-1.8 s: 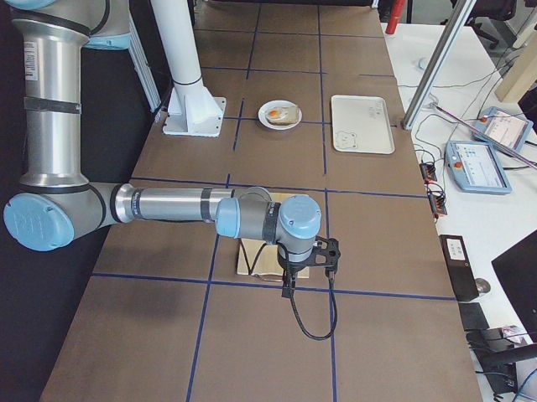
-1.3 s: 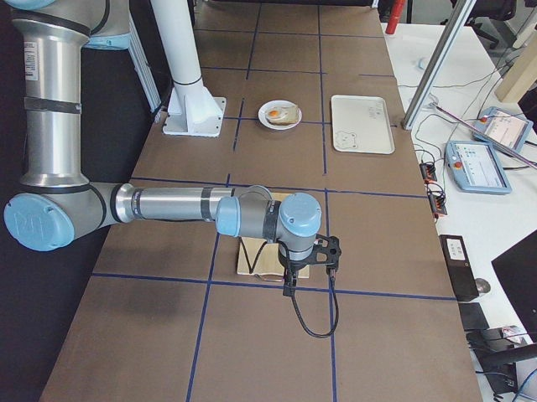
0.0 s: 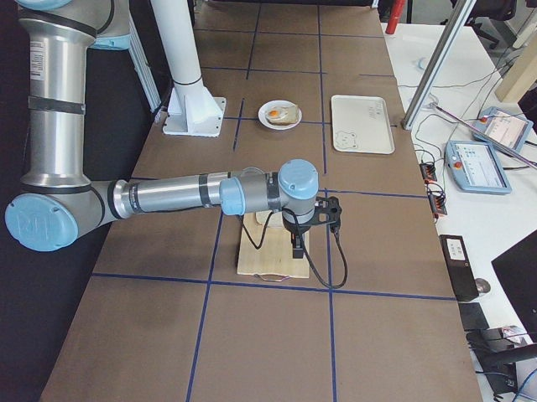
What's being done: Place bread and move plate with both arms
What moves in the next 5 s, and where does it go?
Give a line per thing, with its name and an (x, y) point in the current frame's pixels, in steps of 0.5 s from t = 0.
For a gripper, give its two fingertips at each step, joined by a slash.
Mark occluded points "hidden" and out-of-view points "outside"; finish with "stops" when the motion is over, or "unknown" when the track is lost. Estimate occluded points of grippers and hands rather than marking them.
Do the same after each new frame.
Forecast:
robot's right gripper: (297, 225)/(298, 253) (297, 205)/(296, 231) (293, 205)/(291, 229) (287, 212)/(285, 235) (281, 215)/(280, 235) (278, 217)/(277, 236) (278, 219)/(277, 235) (278, 223)/(277, 230) (277, 222)/(277, 229) (277, 222)/(276, 228) (275, 220)/(275, 221)

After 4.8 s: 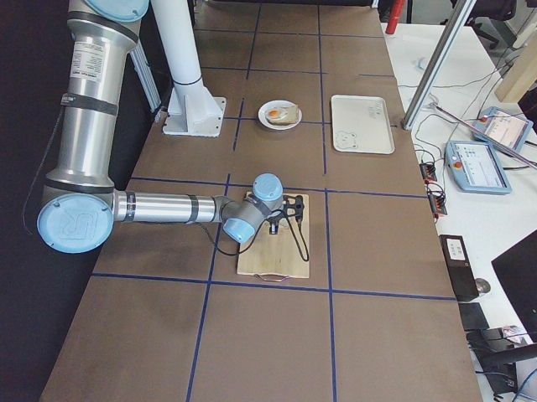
plain bread slice: (273, 215) (277, 201) (282, 186) (285, 158) (289, 126) (290, 102) (287, 105) (283, 108) stops
robot's left gripper: outside outside outside outside outside outside outside outside outside outside (317, 0)/(312, 7)
robot's right gripper: (276, 224)/(276, 225) (275, 213)/(275, 214) (280, 193)/(280, 194) (296, 150)/(296, 150) (296, 114)/(296, 115) (291, 104)/(291, 104) (285, 105)/(285, 106) (283, 111)/(283, 111) (283, 111)/(283, 116) (293, 114)/(293, 130) (304, 137)/(309, 152)

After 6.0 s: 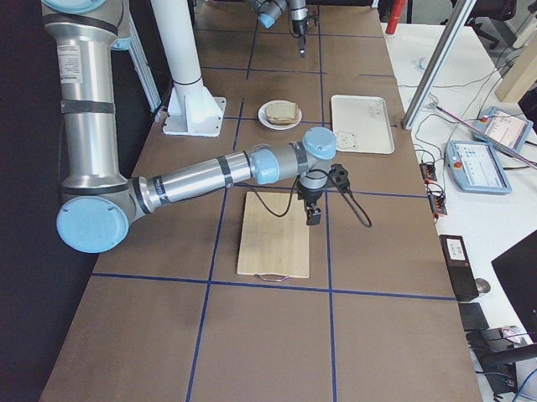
plain bread slice: (282, 111) (282, 111) (282, 111) (282, 111) (283, 110) (285, 110) (291, 106) (297, 102) (313, 94) (340, 95) (373, 102)
white round plate: (279, 115) (279, 115) (279, 115) (279, 115) (280, 114) (281, 114) (286, 110) (291, 107) (307, 100) (335, 100) (368, 107)
bread slice with fried egg: (282, 115) (282, 115) (282, 115) (282, 115) (283, 115) (284, 115) (291, 111) (297, 107) (313, 100) (340, 100) (372, 107)
robot's left gripper: (298, 67)/(298, 71) (282, 89)/(285, 90) (279, 97)/(284, 94) (277, 104)/(283, 100) (276, 107)/(281, 104) (278, 108)/(279, 107) (278, 106)/(279, 106) (285, 100)/(286, 99) (312, 88)/(312, 87) (348, 89)/(349, 89) (361, 98)/(361, 97)
robot's right gripper: (294, 218)/(302, 243) (289, 227)/(296, 254) stops

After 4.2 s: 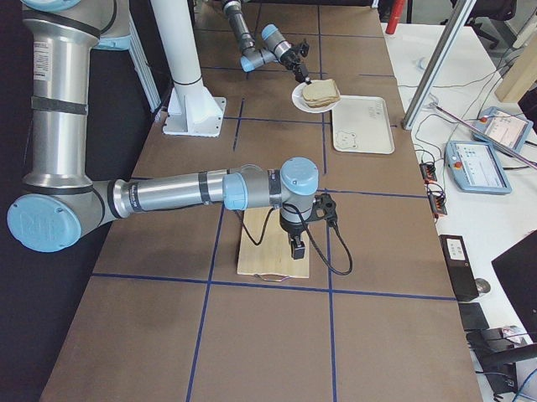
plain bread slice: (321, 90) (353, 98) (375, 105) (372, 109) (369, 114) stops
white round plate: (315, 96) (348, 103) (370, 109) (367, 113) (365, 118) stops
bread slice with fried egg: (321, 96) (353, 103) (374, 109) (371, 114) (368, 118) stops
robot's left gripper: (327, 87)/(328, 87) (358, 93)/(358, 92) (360, 101)/(361, 100) (355, 107)/(358, 106) (345, 100)/(354, 96) (327, 73)/(332, 73) (323, 48)/(321, 57) (319, 17)/(313, 27) outside/(300, 3) outside/(289, 0) outside/(287, 3)
robot's right gripper: (288, 228)/(295, 255) (288, 229)/(295, 255) (288, 229)/(295, 256) (288, 229)/(295, 256) (288, 228)/(295, 255) (288, 229)/(295, 255) (288, 229)/(294, 256) (287, 230)/(294, 257) (284, 234)/(289, 261) (276, 241)/(280, 269) (275, 242)/(278, 270)

